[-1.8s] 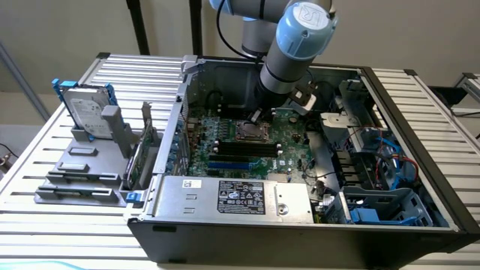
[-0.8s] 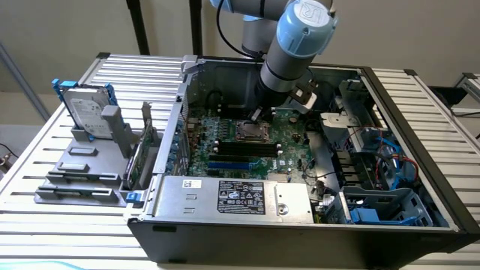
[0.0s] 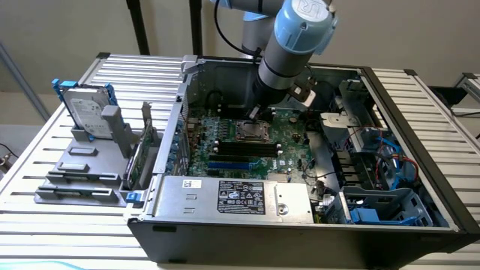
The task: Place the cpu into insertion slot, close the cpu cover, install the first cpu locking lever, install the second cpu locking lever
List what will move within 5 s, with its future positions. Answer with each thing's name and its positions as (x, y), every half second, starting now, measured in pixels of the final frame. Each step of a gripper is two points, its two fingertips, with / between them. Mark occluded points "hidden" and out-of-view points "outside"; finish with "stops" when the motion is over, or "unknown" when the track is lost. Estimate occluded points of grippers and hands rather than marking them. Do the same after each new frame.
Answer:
gripper: (255, 120)/(255, 120) (255, 120)/(255, 120) (255, 120)/(255, 120) (255, 120)/(255, 120) (255, 120)/(255, 120) (256, 122)/(256, 122) (255, 124)/(255, 124) (253, 125)/(253, 124) (250, 125)/(250, 125) (247, 125)/(247, 125) (244, 126)/(244, 126)

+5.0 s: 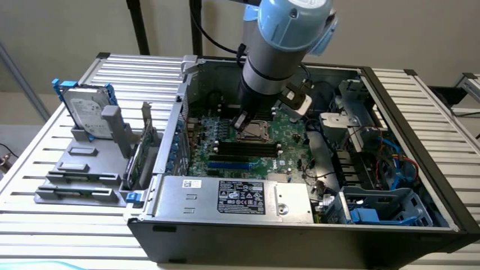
second metal cpu locking lever: (258, 131) (257, 132) (256, 132) (255, 133) (254, 133) (253, 134) (253, 134) (252, 136) stops
gripper: (244, 126)/(244, 126) (243, 129)/(243, 129) (241, 130)/(241, 130) (239, 131)/(240, 131) (238, 131)/(238, 131) (237, 133)/(237, 133) (236, 135)/(236, 135) (234, 137)/(235, 137) (233, 139)/(233, 139) stops

